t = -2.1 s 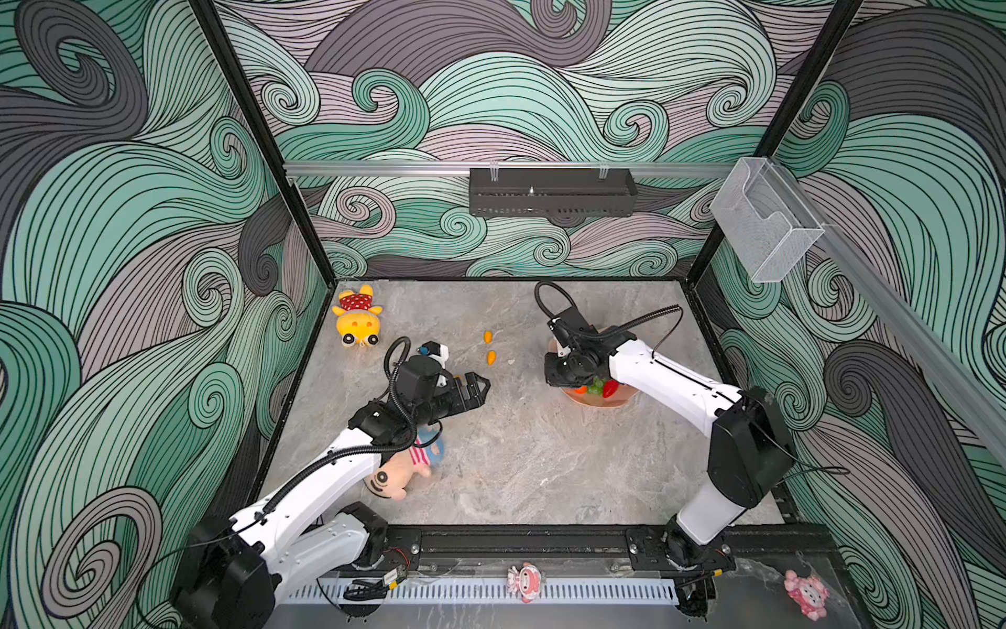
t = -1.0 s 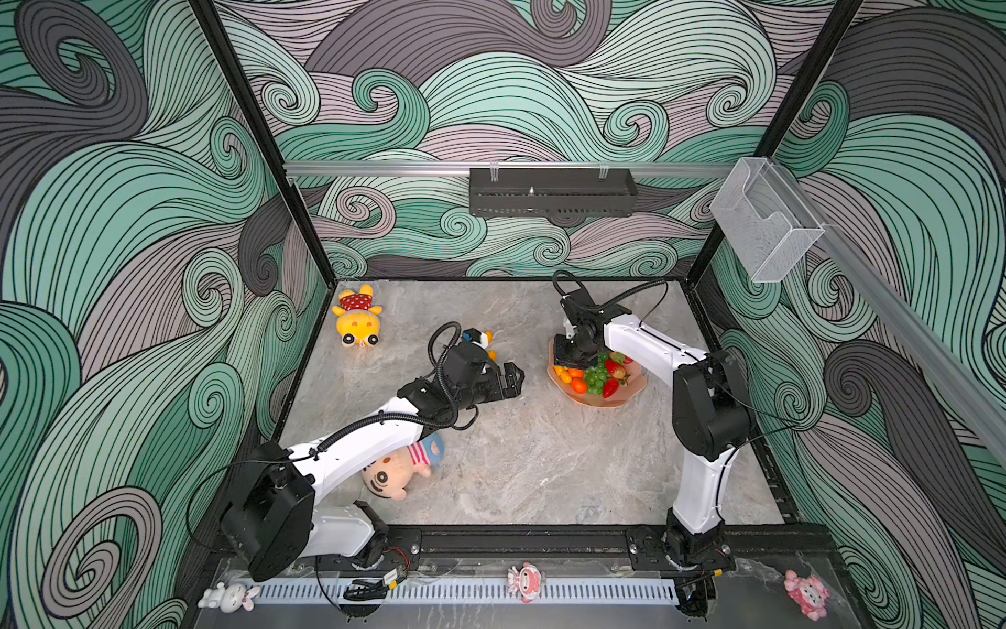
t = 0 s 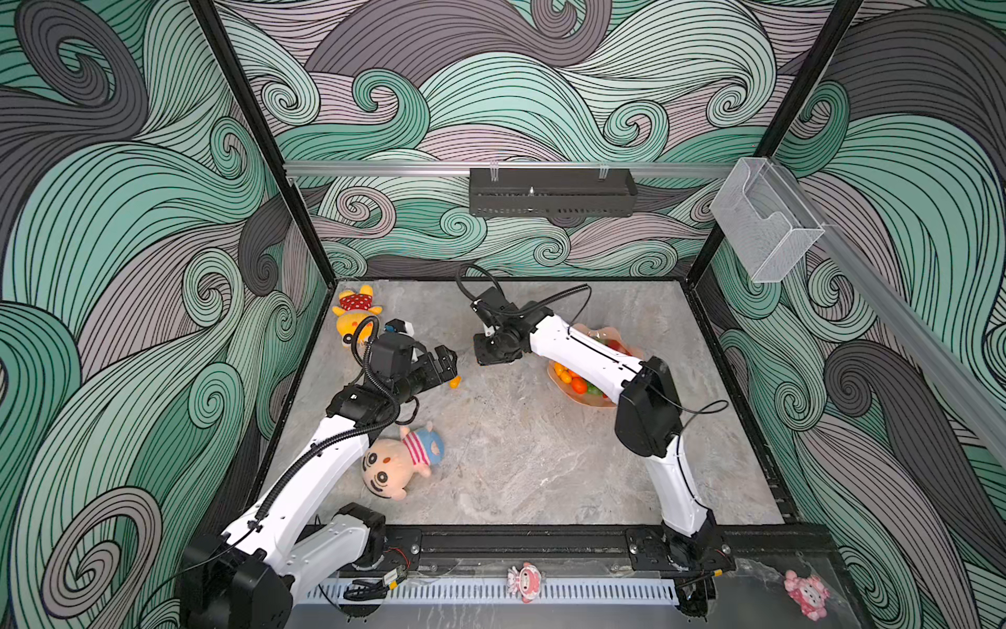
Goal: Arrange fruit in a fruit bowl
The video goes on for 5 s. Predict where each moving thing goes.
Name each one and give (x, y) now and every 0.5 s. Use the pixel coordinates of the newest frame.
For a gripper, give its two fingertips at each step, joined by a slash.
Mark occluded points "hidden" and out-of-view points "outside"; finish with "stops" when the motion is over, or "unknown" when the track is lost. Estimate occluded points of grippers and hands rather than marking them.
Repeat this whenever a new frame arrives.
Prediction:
robot's left gripper: (420, 369)/(455, 355) (393, 375)/(423, 353) (388, 381)/(417, 357) (389, 381)/(418, 358) (389, 381)/(418, 358) (389, 381)/(418, 358) (390, 381)/(418, 358) (395, 383)/(422, 360) (407, 384)/(434, 362) (451, 387)/(480, 371) (487, 372)/(518, 361)
robot's right gripper: (479, 358)/(491, 356) (450, 370)/(465, 368) (447, 376)/(466, 375) (446, 380)/(463, 379) (446, 384)/(462, 384) (446, 383)/(460, 383) (446, 382)/(457, 382) (448, 381)/(456, 381) (461, 382)/(468, 382) (512, 379)/(519, 379) (561, 365)/(567, 366)

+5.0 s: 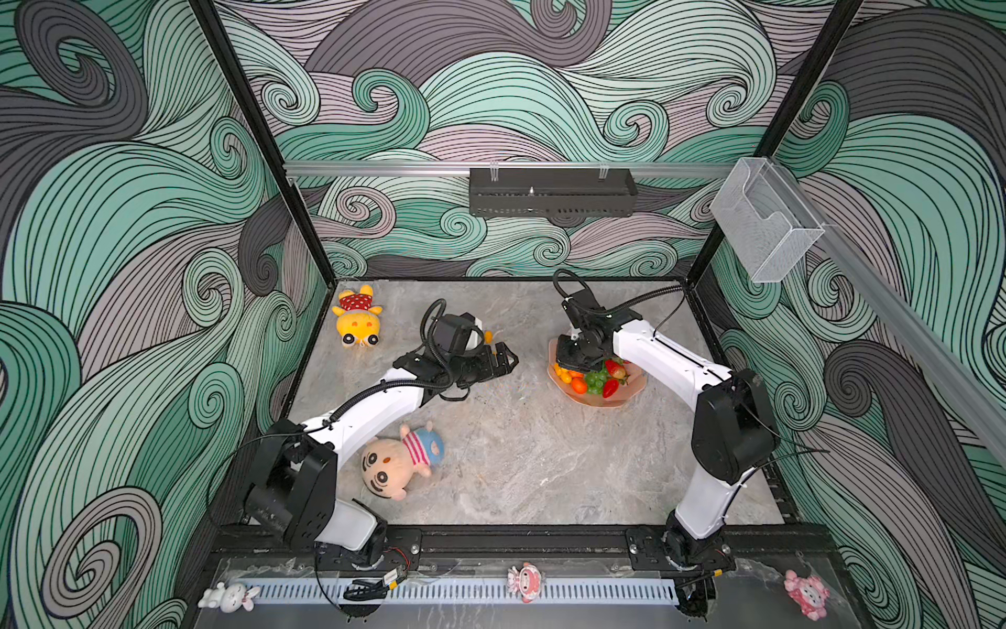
robot's left gripper: (487, 372)/(518, 361) (496, 377)/(528, 368) (494, 377)/(527, 368) (468, 362)/(503, 352) (425, 364)/(456, 346) (405, 369)/(432, 346) (403, 369)/(429, 346) (405, 370)/(430, 346) (407, 370)/(431, 346) (409, 370)/(433, 347) (422, 376)/(447, 354)
robot's right gripper: (561, 365)/(567, 366) (562, 375)/(569, 377) (560, 378)/(572, 380) (546, 358)/(558, 359) (499, 351)/(511, 351) (487, 353)/(500, 353) (483, 358)/(496, 358) (483, 361)/(496, 361) (485, 361)/(495, 361) (486, 361)/(493, 361) (494, 359)/(500, 358)

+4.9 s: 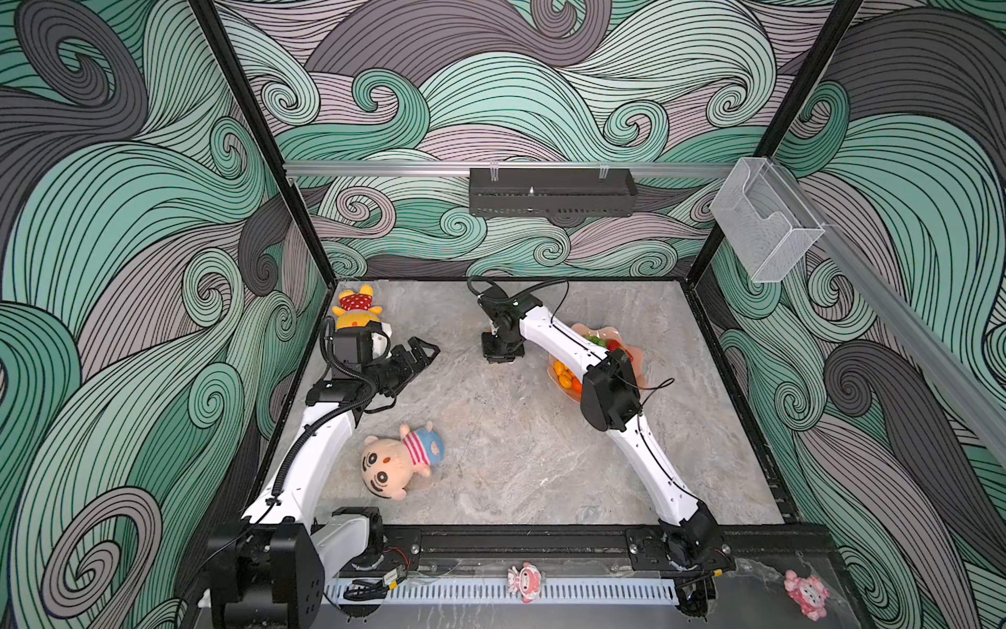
robot's left gripper: (416, 372)/(440, 350) (452, 382)/(479, 364) (493, 375)/(523, 363) (500, 378)/(531, 367) (498, 378)/(529, 368) (476, 362)/(510, 352) (435, 359)/(466, 343) (412, 359)/(440, 338) stops
robot's right gripper: (491, 360)/(497, 360) (518, 360)/(524, 360) (562, 366)/(568, 367) (563, 369)/(570, 370) (561, 368)/(571, 369) (552, 353)/(562, 353) (507, 343)/(518, 342) (489, 339)/(502, 338) (485, 339)/(499, 341) stops

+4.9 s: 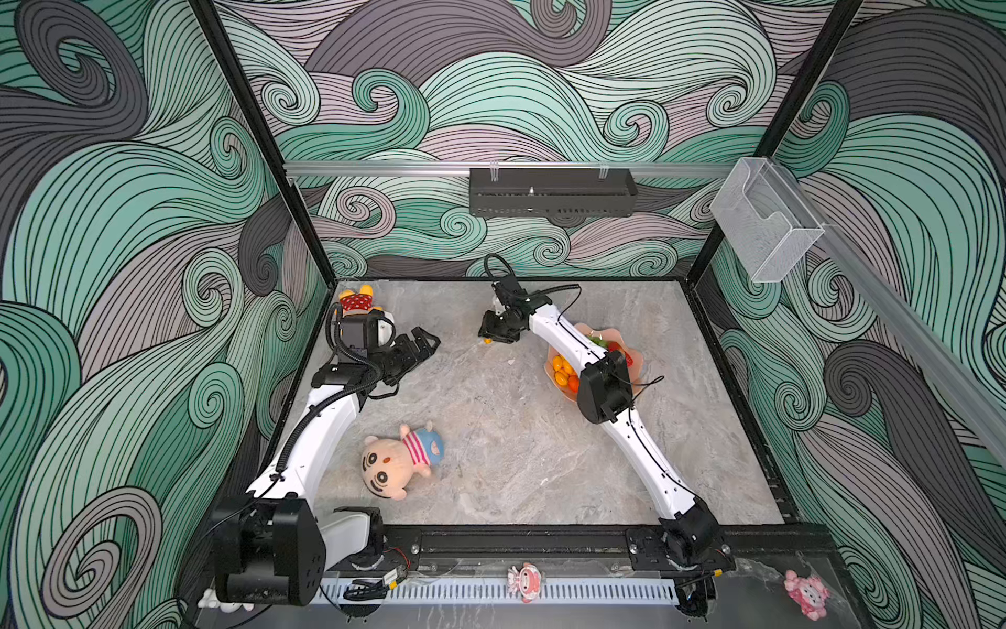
small orange kumquat: (487, 337) (484, 338) (486, 339) (494, 337) (538, 341) (558, 348) hidden hidden (561, 349) hidden hidden
robot's left gripper: (412, 362)/(439, 340) (413, 363)/(440, 341) (414, 363)/(440, 342) (423, 363)/(449, 342) (461, 363)/(490, 348) (495, 358)/(527, 348) (498, 359)/(529, 349) (496, 360)/(528, 350) (513, 371)/(548, 369) (558, 380)/(595, 386) (560, 382)/(597, 389)
robot's right gripper: (480, 334)/(493, 337) (481, 335)/(490, 338) (482, 336)/(489, 338) (491, 334)/(497, 335) (534, 338)/(540, 339) (556, 344)/(562, 346) (555, 347)/(564, 349) (556, 344)/(566, 346) (596, 346)/(606, 349) (657, 377)/(665, 383) (641, 378)/(648, 382)

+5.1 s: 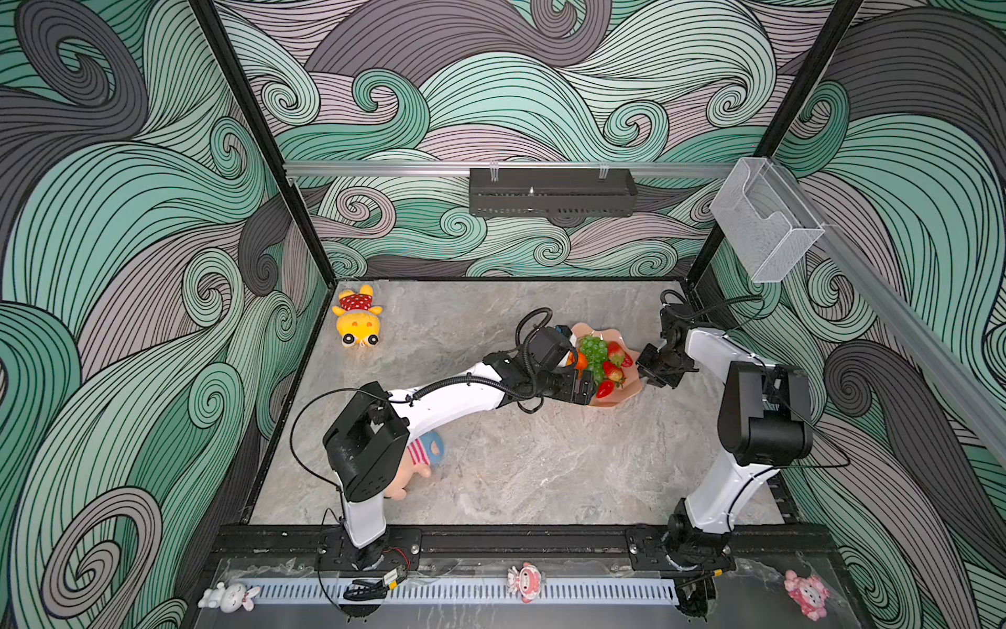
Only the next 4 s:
pink scalloped fruit bowl: (596, 366) (574, 360) (531, 349) (520, 347) stops
small orange kumquat: hidden (547, 355) (503, 341) (493, 339) stops
robot's left gripper: (558, 382)/(595, 389) (528, 377)/(566, 381) (486, 369)/(523, 366) (456, 360)/(493, 353) (403, 347)/(446, 343) (371, 355)/(415, 353) (352, 385)/(393, 378) (360, 368)/(398, 362) (366, 370)/(403, 364)
robot's right gripper: (640, 376)/(647, 381) (617, 368)/(624, 372) (574, 359)/(581, 362) (565, 356)/(576, 360) (591, 343)/(620, 350) (618, 354)/(650, 364) (636, 355)/(676, 361) (629, 357)/(667, 361) (628, 361)/(666, 365)

